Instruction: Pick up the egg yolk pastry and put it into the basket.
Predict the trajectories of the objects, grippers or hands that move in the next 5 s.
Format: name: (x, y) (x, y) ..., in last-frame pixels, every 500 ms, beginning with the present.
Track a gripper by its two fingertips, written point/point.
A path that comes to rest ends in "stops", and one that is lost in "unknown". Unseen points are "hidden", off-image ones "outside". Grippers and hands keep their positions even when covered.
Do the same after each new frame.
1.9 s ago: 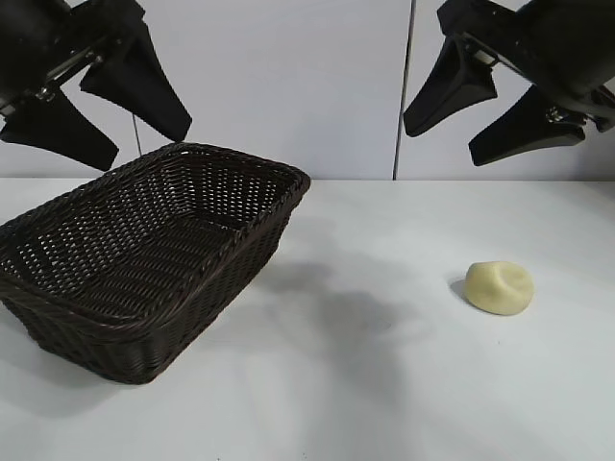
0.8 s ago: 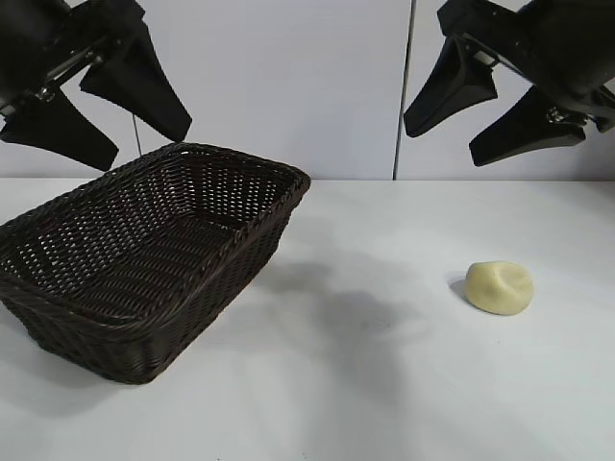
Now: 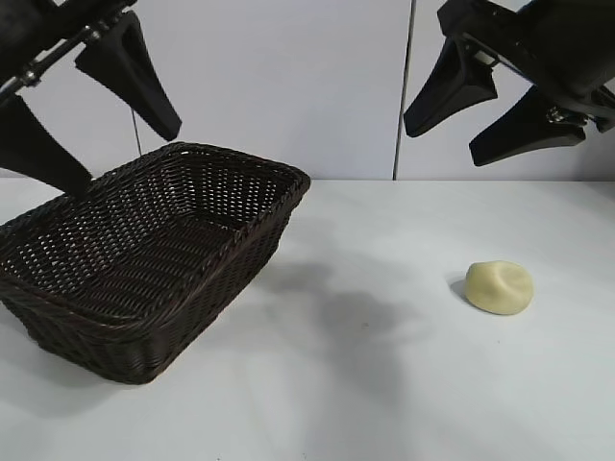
dark brown wicker basket: (148, 257) (148, 257) (148, 257) (148, 257) (154, 259) (162, 261) (175, 259) (191, 204) (213, 217) (224, 243) (233, 267)
left gripper: (174, 137)/(85, 193) (69, 135)/(0, 183) (62, 198)/(0, 243) (64, 222)/(0, 271) (64, 244)/(11, 290) (58, 281)/(28, 316) (57, 295)/(44, 321) (63, 241)/(46, 258) (85, 226)/(66, 239) (102, 241)/(81, 253) (116, 261)/(94, 271)

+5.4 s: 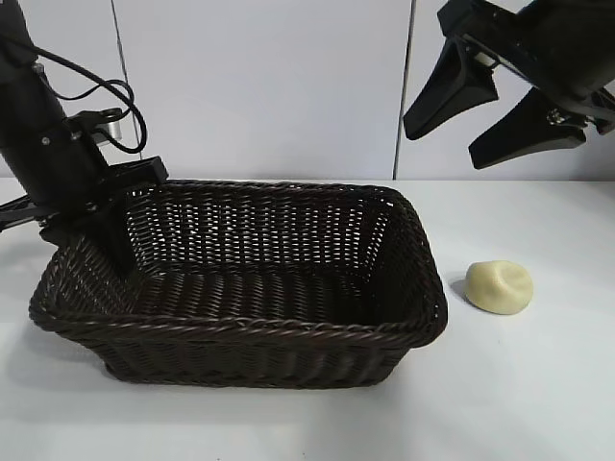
left gripper: (127, 276)/(104, 283) (96, 242)/(67, 249) (66, 209)/(30, 215) (41, 182)/(0, 187) outside outside outside outside outside outside outside
right gripper: (408, 136)/(474, 165) (408, 137)/(474, 166) (408, 137)/(474, 166) (408, 137)/(474, 166) (408, 137)/(474, 166) (408, 138)/(474, 167) (407, 139)/(474, 169) (407, 142)/(474, 172) (410, 145)/(477, 177) (465, 165)/(541, 178) (479, 203)/(544, 207)

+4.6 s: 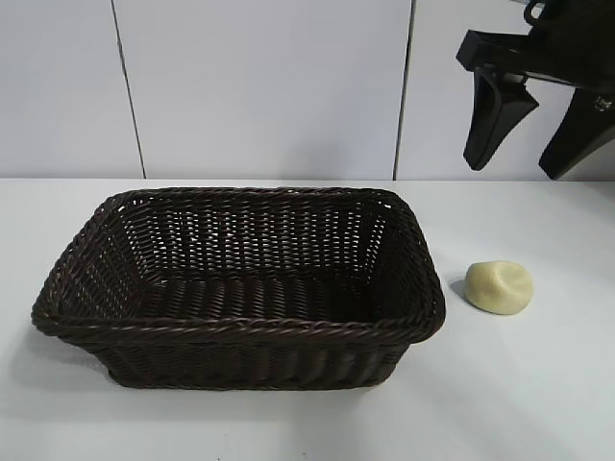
pale yellow egg yolk pastry: (499, 287) (500, 286) (501, 285) (502, 284) (517, 210) (495, 148) (335, 154) (241, 192) (244, 252) (247, 301) (247, 302)
right gripper: (473, 168)/(551, 178) (480, 208)/(543, 211) (487, 248)/(535, 245) (495, 288)/(527, 278) (509, 218)/(540, 206) (487, 158)/(517, 144) (329, 166)/(357, 152) (233, 203)/(264, 190) (222, 250)/(284, 238) (218, 266)/(307, 257) (276, 191)/(366, 189)

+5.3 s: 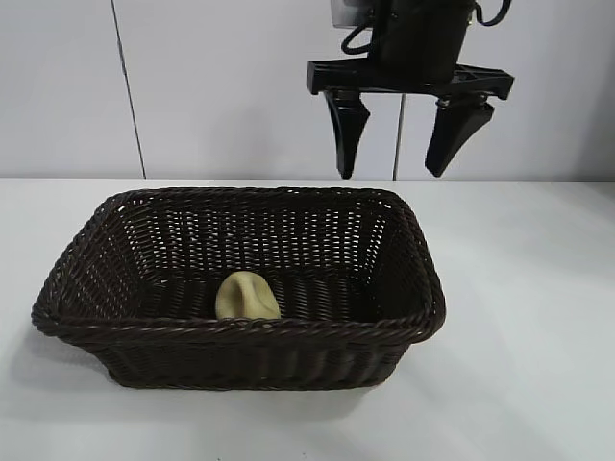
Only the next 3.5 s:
right gripper: (345, 179)/(434, 176) (492, 161)/(577, 155) (578, 201)/(613, 197) (612, 194)/(613, 190) outside outside outside outside

